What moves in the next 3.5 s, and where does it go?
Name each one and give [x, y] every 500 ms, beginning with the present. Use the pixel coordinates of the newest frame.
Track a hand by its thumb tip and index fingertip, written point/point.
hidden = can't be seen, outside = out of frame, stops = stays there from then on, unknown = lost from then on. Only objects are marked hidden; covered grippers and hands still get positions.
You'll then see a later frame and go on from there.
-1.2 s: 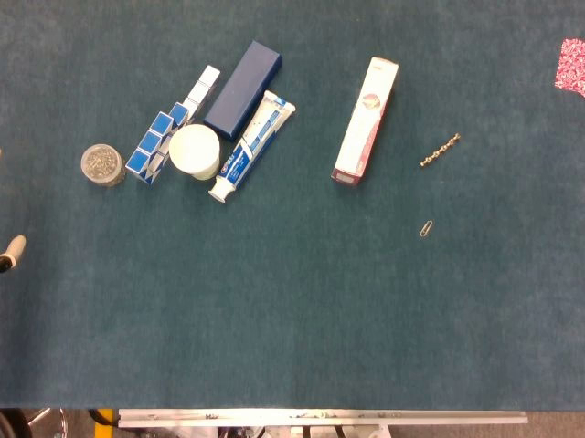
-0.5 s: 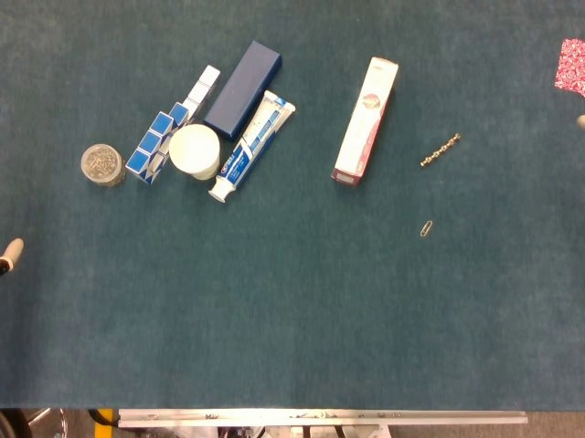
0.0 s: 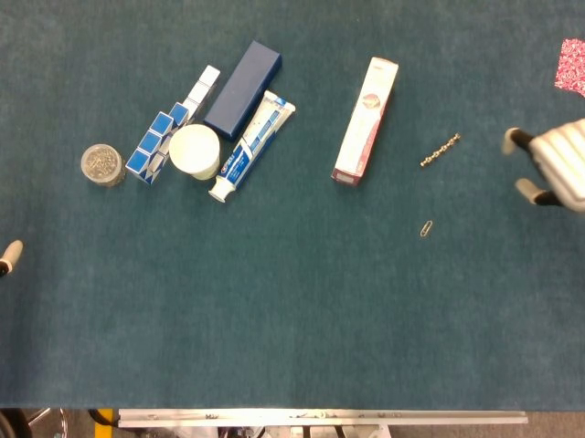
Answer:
metal bead chain: [441, 150] [441, 150] [441, 150] [441, 150] [441, 150] [442, 148] [445, 149] [449, 173]
left robot hand: [18, 243]/[0, 157] [14, 244]/[0, 159] [10, 245]/[0, 160] [1, 246]/[0, 162] outside outside outside outside
right robot hand: [518, 183]/[506, 151] [480, 170]/[471, 150] [452, 167]/[445, 150] [433, 165]/[428, 153] [426, 163]/[424, 154] [428, 161]/[426, 153] [433, 164]/[431, 155] [441, 190]/[440, 180]

